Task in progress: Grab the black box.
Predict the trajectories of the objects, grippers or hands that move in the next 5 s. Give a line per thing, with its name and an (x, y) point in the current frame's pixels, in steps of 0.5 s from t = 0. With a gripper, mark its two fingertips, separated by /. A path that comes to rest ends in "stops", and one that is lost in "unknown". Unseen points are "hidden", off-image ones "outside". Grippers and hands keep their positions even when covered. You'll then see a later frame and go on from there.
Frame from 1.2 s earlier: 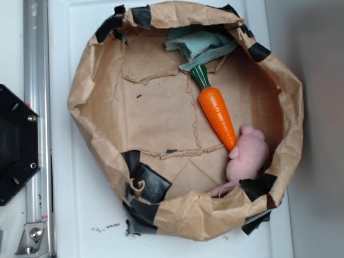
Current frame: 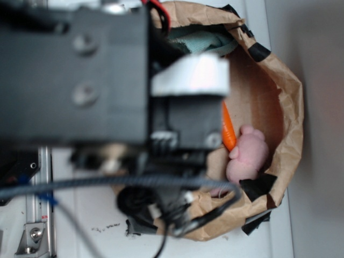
black robot gripper: (124, 148)/(161, 183) (132, 118)/(169, 151) (141, 124)/(176, 152) (142, 133)/(176, 160) (144, 143)/(177, 168) (146, 154)/(178, 176) (141, 164)/(170, 188) (136, 173)/(163, 197) (140, 174)/(165, 194) (139, 168)/(166, 190) (135, 132)/(163, 157)

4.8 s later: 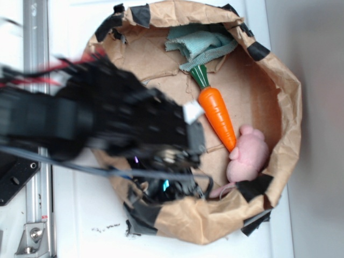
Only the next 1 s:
black robot gripper: (137, 161)/(165, 186) (135, 105)/(162, 128) (137, 109)/(164, 133)

